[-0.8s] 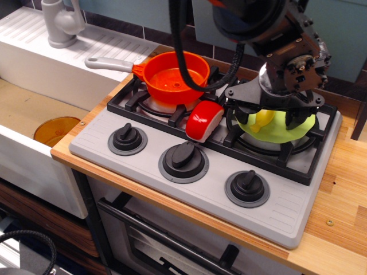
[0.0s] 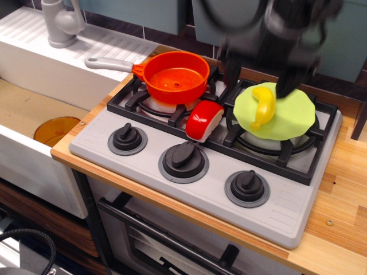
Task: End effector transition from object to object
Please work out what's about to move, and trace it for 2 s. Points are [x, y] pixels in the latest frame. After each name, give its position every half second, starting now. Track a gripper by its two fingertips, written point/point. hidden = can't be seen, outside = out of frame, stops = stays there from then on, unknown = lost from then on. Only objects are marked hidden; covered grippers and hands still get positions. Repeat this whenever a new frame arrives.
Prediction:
black robot gripper: [231, 87]/[280, 97] [204, 84]/[254, 95] [177, 81]/[227, 92] [189, 101]/[236, 110] [183, 117]/[228, 126]

